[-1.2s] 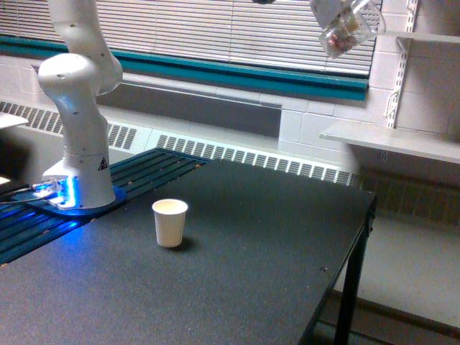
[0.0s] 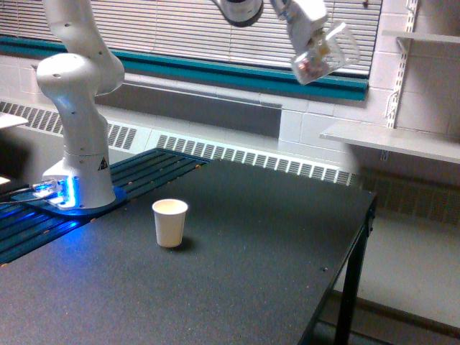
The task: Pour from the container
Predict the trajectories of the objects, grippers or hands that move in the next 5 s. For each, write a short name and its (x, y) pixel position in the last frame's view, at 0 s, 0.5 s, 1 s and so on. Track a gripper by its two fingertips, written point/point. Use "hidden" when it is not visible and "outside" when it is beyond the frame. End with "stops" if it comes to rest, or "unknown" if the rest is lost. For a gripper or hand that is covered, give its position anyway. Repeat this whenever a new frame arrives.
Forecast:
clear plastic container: (325, 55) (283, 75) (241, 96) (217, 105) (192, 114) (173, 121) (164, 122) (154, 124) (148, 128) (145, 132) (146, 134)
white paper cup: (170, 223) (170, 223) (170, 223) (170, 223) (170, 223) (170, 223) (170, 223) (170, 223) (170, 223) (173, 223) (183, 223)
pile of wrapped candies: (310, 69) (268, 89) (226, 109) (202, 116) (178, 123) (160, 128) (151, 129) (143, 130) (138, 134) (143, 141) (158, 151)
pink wrapped candy: (319, 70) (277, 91) (234, 111) (211, 119) (187, 127) (170, 133) (162, 134) (154, 135) (151, 139) (169, 161) (217, 207)
gripper: (324, 61)/(323, 62) (282, 81)/(282, 82) (240, 103)/(240, 104) (203, 122)/(203, 123) (185, 127)/(185, 128) (172, 125)/(173, 126) (164, 126)/(164, 127) (154, 127)/(155, 128) (147, 131)/(148, 131) (146, 136)/(146, 136) (147, 138)/(147, 138)

